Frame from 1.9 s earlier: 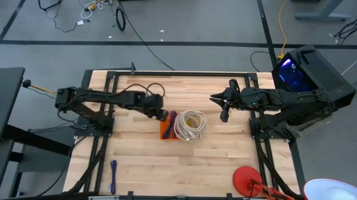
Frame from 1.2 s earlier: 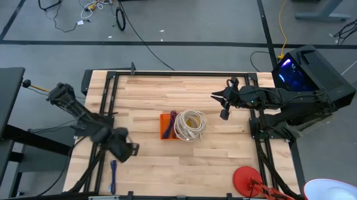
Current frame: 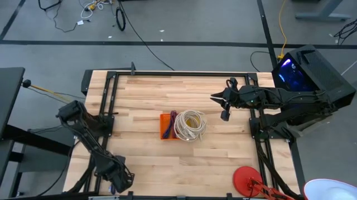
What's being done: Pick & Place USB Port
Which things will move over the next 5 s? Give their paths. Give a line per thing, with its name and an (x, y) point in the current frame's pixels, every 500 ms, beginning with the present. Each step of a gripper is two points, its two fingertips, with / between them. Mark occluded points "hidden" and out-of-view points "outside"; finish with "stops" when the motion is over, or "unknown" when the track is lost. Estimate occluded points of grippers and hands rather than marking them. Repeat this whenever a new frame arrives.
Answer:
bundled blue USB cable: (113, 177) (113, 177) (112, 178) hidden (115, 180) (131, 160) (151, 140) (164, 128) (163, 119) (167, 118) (165, 115)
robot's left gripper: (112, 180)/(118, 182) (113, 185)/(120, 187) (112, 187)/(118, 190) (103, 188)/(110, 191) (112, 191)/(113, 192) (128, 174)/(128, 174) (153, 149)/(153, 150) (162, 137)/(162, 138) (163, 129)/(163, 130) stops

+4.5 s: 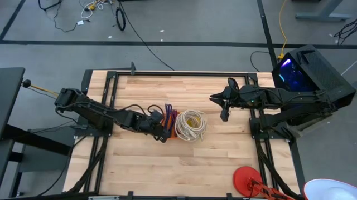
bundled blue USB cable: (167, 118) (165, 115) (163, 112) (163, 110) (169, 114) (172, 117) (173, 118) (173, 118) (173, 118) (172, 119) (172, 122)
robot's left gripper: (166, 128)/(166, 129) (165, 130)/(166, 130) (163, 122)/(163, 122) (160, 117)/(160, 118) (164, 122)/(165, 123) (167, 126)/(168, 126) (171, 128)/(171, 128) (170, 127)/(171, 127) (172, 128)/(173, 129) (169, 128)/(170, 129) (167, 127)/(172, 131)
robot's right gripper: (210, 99)/(210, 97) (211, 94)/(212, 92) (211, 91)/(212, 89) (211, 89)/(213, 87) (211, 89)/(213, 87) (211, 91)/(212, 89) stops

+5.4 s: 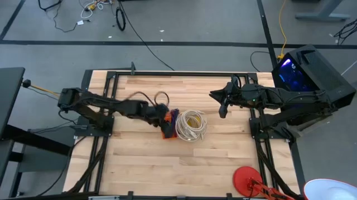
robot's left gripper: (168, 124)/(172, 128) (153, 88)/(156, 92) (127, 83)/(130, 87) (118, 92)/(122, 96) (125, 100)/(128, 103) (134, 103)/(136, 106) (139, 105)/(140, 106) (139, 105)/(140, 107) (139, 105)/(140, 108) (140, 113)/(140, 119) (141, 114)/(140, 120)
robot's right gripper: (209, 94)/(210, 92) (205, 87)/(205, 85) (205, 77)/(206, 75) (191, 96)/(191, 94) (196, 94)/(196, 93) (208, 100)/(208, 100) (212, 109)/(212, 108) (214, 110)/(214, 110) (213, 115)/(213, 115) (212, 118)/(212, 118) (213, 115)/(213, 115)

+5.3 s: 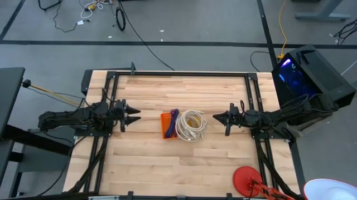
robot's left gripper: (140, 112)/(141, 118) (141, 112)/(141, 117) (141, 112)/(141, 117) (140, 119)/(138, 125) (140, 118)/(138, 124) (140, 114)/(139, 120) stops
robot's right gripper: (213, 117)/(213, 116) (213, 117)/(213, 117) (222, 109)/(222, 109) (238, 101)/(237, 100) (242, 101)/(242, 100) (241, 97)/(241, 96) stops

